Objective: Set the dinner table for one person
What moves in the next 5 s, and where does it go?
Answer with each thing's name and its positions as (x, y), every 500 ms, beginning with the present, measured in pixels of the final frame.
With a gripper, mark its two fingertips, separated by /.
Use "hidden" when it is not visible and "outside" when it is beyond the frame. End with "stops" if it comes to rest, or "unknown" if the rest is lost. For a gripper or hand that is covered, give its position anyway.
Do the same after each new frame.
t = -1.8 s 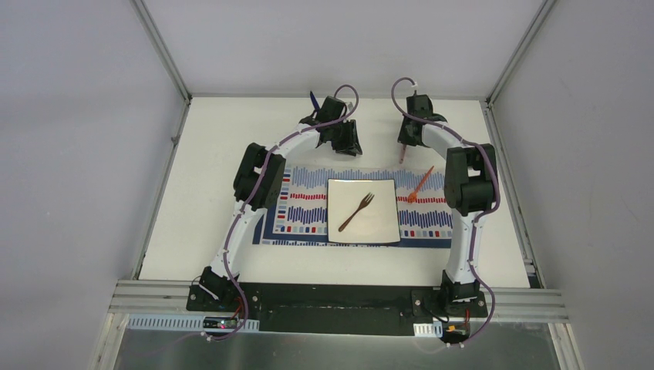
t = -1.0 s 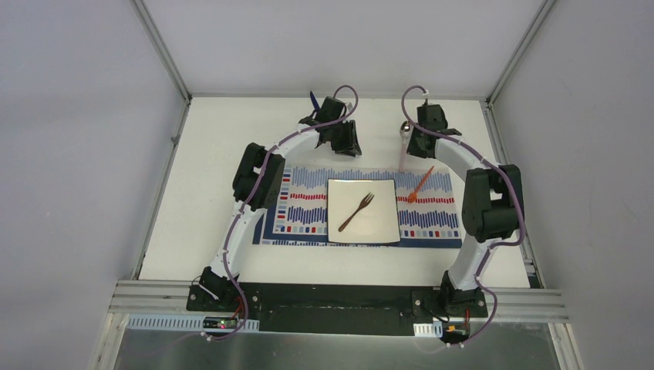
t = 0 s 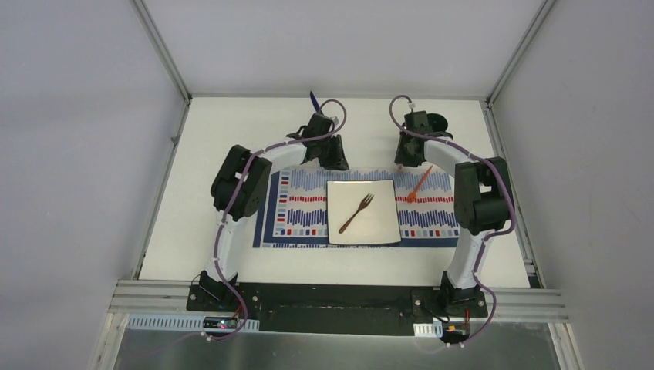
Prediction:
robot's left gripper: (347, 173)/(350, 172) (332, 175)/(339, 173) (323, 170)/(326, 170) (315, 172)/(316, 172) (305, 207)/(305, 207) (308, 206)/(308, 206) (308, 203)/(308, 202) (304, 196)/(304, 196) (300, 190)/(300, 190) (299, 190)/(299, 190) (278, 184)/(280, 182)
robot's right gripper: (398, 162)/(403, 163) (394, 160)/(400, 161) (392, 160)/(398, 161) (390, 161)/(397, 163) (398, 155)/(406, 157) (397, 149)/(405, 151) (397, 148)/(404, 150) (397, 149)/(404, 151) (397, 150)/(405, 152) (402, 157)/(410, 159) (399, 157)/(408, 159)

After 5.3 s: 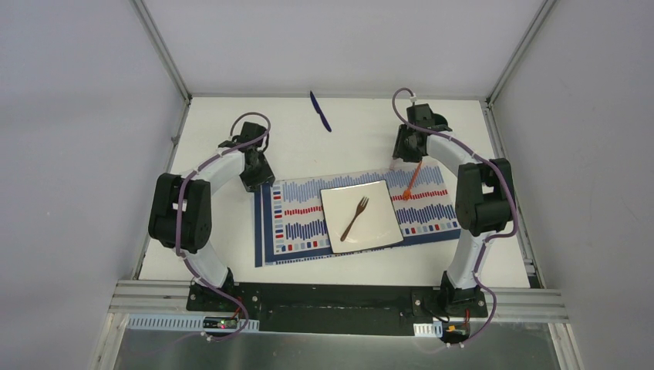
blue and red patterned placemat: (353, 213) (353, 213) (354, 213) (357, 213) (358, 212) (357, 209) (352, 206) (344, 202) stops
white square plate: (362, 217) (362, 217) (362, 217) (363, 217) (362, 216) (361, 214) (355, 211) (346, 207) stops
brown wooden fork: (356, 219) (356, 219) (356, 219) (357, 218) (357, 217) (355, 215) (349, 211) (340, 207) stops
robot's left gripper: (264, 189)/(273, 185) (261, 188)/(270, 183) (268, 184)/(273, 181) (274, 180)/(274, 180) (274, 176)/(274, 176) (275, 170)/(275, 170) (270, 167)/(270, 167) (262, 164)/(262, 164) (263, 161)/(268, 157) (259, 163)/(275, 148) (258, 163)/(277, 147)

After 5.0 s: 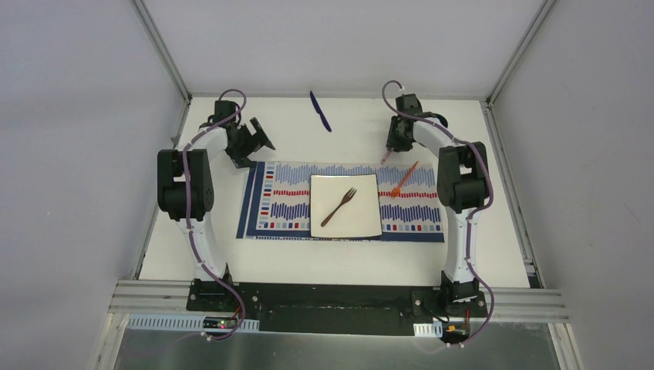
metal spoon with pink handle: (395, 143) (397, 145) (399, 138) (400, 147) (400, 151) (399, 153) (398, 154) (398, 154) (397, 156) (397, 159) (396, 162)
robot's left gripper: (258, 163)/(277, 147) (259, 163)/(277, 147) (259, 162)/(277, 146) (259, 162)/(277, 146) (266, 163)/(285, 148) stops
robot's right gripper: (390, 148)/(396, 150) (394, 152)/(394, 152) (394, 145)/(394, 145) (396, 155)/(396, 155) (401, 147)/(401, 147) (399, 156)/(402, 156) (396, 156)/(402, 157) (396, 158)/(398, 158) (397, 159)/(397, 159) (399, 156)/(399, 156) (395, 171)/(399, 172)

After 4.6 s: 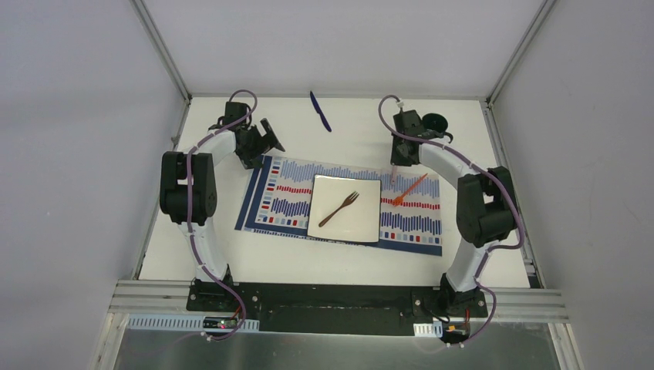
metal spoon with pink handle: (396, 159) (395, 162) (396, 161) (396, 159) (395, 158) (395, 160) (400, 166) (398, 174) (396, 191) stops
robot's left gripper: (268, 164)/(287, 149) (271, 164)/(290, 150) (271, 164)/(290, 150) (270, 161)/(290, 147) (270, 161)/(289, 146) (270, 161)/(289, 146) (269, 160)/(289, 146) (271, 160)/(290, 146) (272, 160)/(292, 146) (273, 160)/(293, 146) (279, 156)/(293, 146)
robot's right gripper: (397, 163)/(397, 163) (394, 170)/(400, 170) (396, 161)/(402, 162) (392, 153)/(398, 154) (393, 154)/(396, 155) (394, 154)/(394, 154) (399, 162)/(399, 162) (395, 169)/(395, 169) (396, 190)/(396, 190) (394, 185)/(403, 185) (435, 183)/(444, 187)

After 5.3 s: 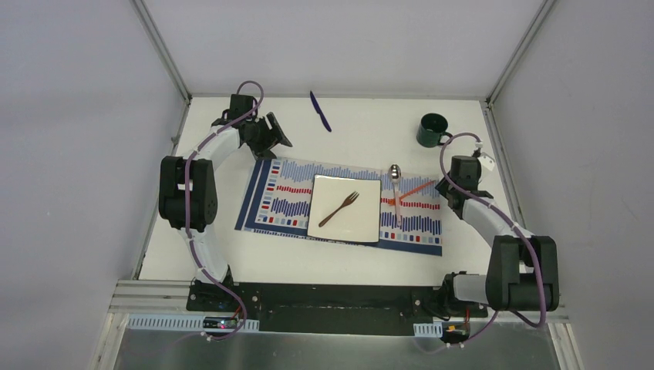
robot's left gripper: (280, 154)/(294, 144) (281, 154)/(294, 144) (281, 154)/(294, 144) (281, 154)/(295, 143) (281, 154)/(294, 143) (281, 154)/(294, 143) (280, 153)/(293, 143) (279, 152)/(292, 141) (289, 158)/(289, 158) (314, 175)/(314, 175) (318, 179)/(318, 179)
robot's right gripper: (443, 185)/(450, 191) (437, 184)/(444, 191) (435, 190)/(442, 197) (434, 193)/(441, 200) (436, 191)/(436, 191) (435, 184)/(435, 184) (435, 182)/(438, 185) (436, 161)/(444, 168) (357, 178)/(365, 180) (342, 190)/(351, 191) (343, 196)/(355, 198)

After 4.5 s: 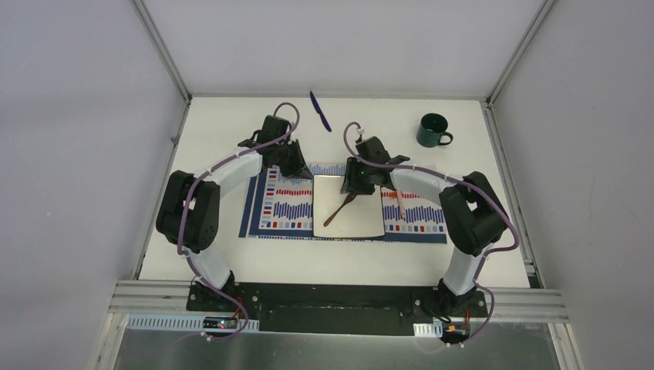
brown wooden fork: (342, 206) (340, 205) (338, 203) (336, 202) (335, 201) (333, 198) (332, 197) stops
robot's left gripper: (315, 175)/(315, 175) (318, 179)/(318, 179) (323, 182)/(323, 182) (323, 183)/(323, 183) (323, 183)/(323, 183) (324, 180)/(324, 180) (324, 179)/(324, 179) (324, 179)/(324, 179) (324, 179)/(324, 179) (318, 180)/(324, 178) (293, 178)/(316, 170)
robot's right gripper: (342, 191)/(351, 192) (343, 197)/(354, 198) (339, 208)/(351, 210) (335, 207)/(347, 209) (339, 202)/(351, 203) (338, 197)/(350, 198) (336, 185)/(348, 187) (333, 186)/(345, 188) (329, 193)/(341, 195) (328, 195)/(335, 196) (327, 193)/(327, 193)

